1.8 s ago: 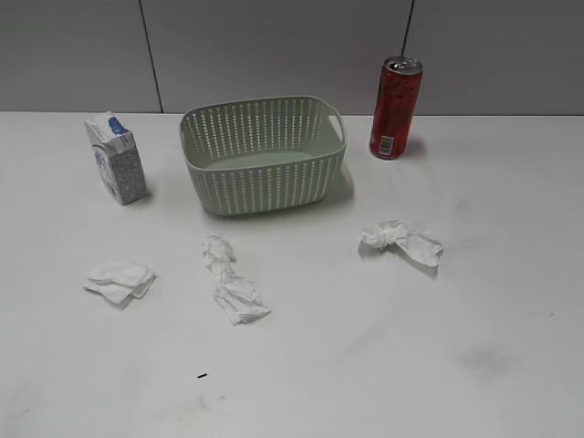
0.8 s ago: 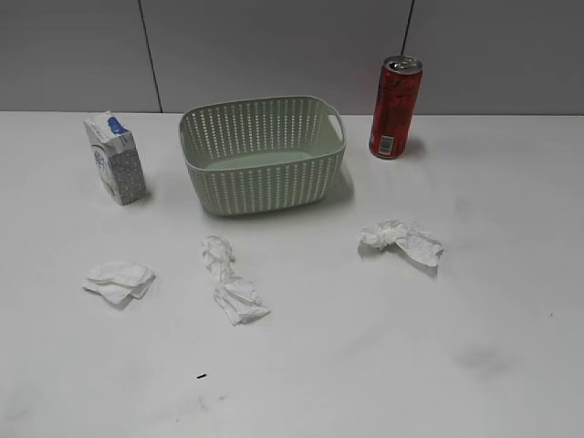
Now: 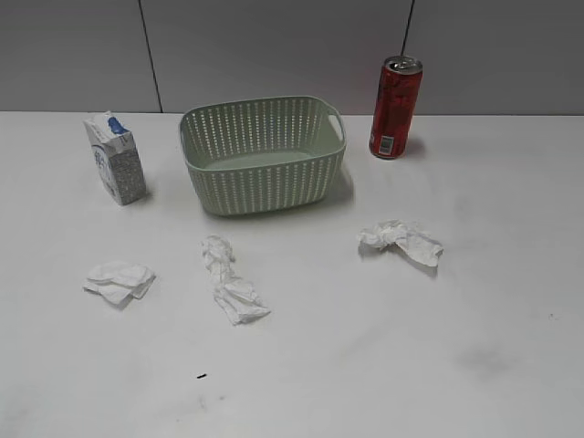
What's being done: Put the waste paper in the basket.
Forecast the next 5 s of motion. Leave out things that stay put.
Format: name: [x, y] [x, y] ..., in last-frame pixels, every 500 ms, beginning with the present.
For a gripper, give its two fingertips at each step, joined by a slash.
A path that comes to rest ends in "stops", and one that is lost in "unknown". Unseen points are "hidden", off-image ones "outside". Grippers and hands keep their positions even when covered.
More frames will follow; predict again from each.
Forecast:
folded white tissue: [120, 282] [120, 282] [120, 282] [120, 282] [120, 282] [120, 282] [115, 288] [106, 283] [107, 203] [166, 116] [217, 140]
robot's left gripper: outside outside outside outside [63, 221]/[104, 249] [103, 263]/[138, 288] [114, 266]/[144, 285] [112, 281]/[133, 295] [110, 209]/[110, 209] [187, 92]/[187, 92] [233, 112]/[245, 118]

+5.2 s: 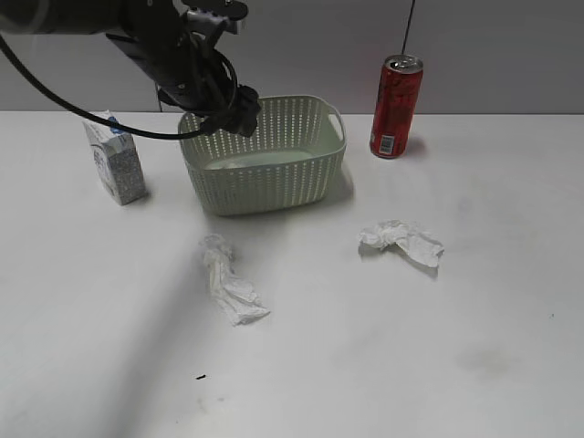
crumpled white tissue: [402, 242] [402, 242] [402, 242] [402, 242] [402, 242] [402, 242] [402, 242] [402, 242] [402, 251] [393, 247] [345, 173]
robot's left gripper: [220, 116]/[257, 135] [184, 109]/[223, 128] [46, 71]/[93, 85] outside outside outside stops
robot's right gripper: outside outside outside outside outside [532, 202]/outside [416, 198]/[466, 191] [373, 223]/[415, 209] [362, 246]/[400, 231] [375, 254]/[390, 248] [330, 176]/[332, 175]

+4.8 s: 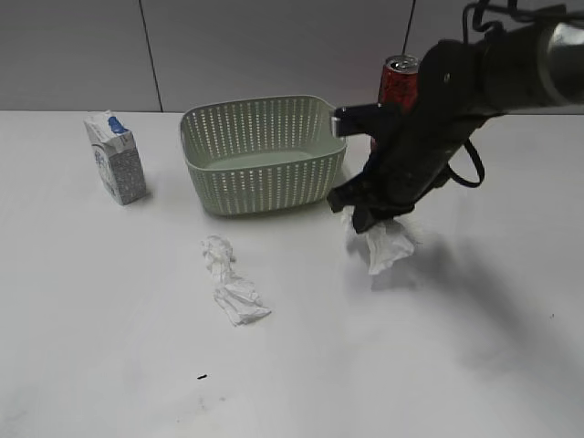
crumpled white tissue: [382, 237] [293, 82] hidden hidden hidden hidden hidden hidden hidden hidden hidden
long twisted white tissue: [232, 283] [232, 283] [232, 283] [232, 283] [232, 283] [232, 283] [232, 283] [232, 283] [237, 286] [245, 274] [260, 187]
robot's left gripper: outside outside outside outside outside outside [132, 166]/[170, 201] [204, 237]/[229, 273] [218, 268]/[240, 306] [230, 288]/[239, 301] [242, 238]/[242, 238]
robot's right gripper: [359, 232]/[362, 231] [267, 57]/[269, 56] [252, 118]/[267, 111] [244, 114]/[283, 95] [356, 165]/[397, 150] [526, 148]/[577, 144] outside outside/[459, 148] outside outside outside

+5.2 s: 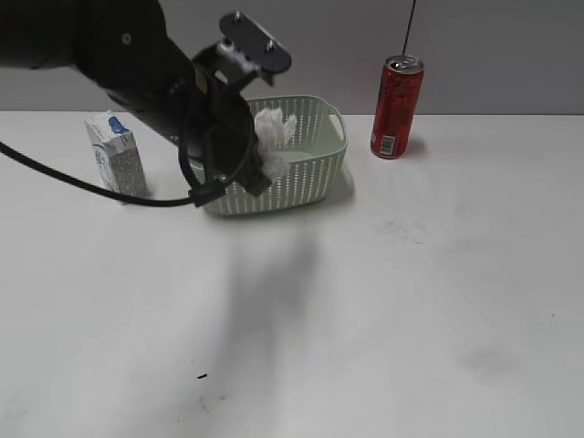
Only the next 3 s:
long twisted white tissue: [266, 145] [261, 97] [239, 159] [232, 161] stops
robot's left gripper: [257, 173]/[257, 173] [261, 116]/[261, 116] [230, 119]/[265, 148] [102, 66]/[150, 88] outside/[13, 75] outside outside

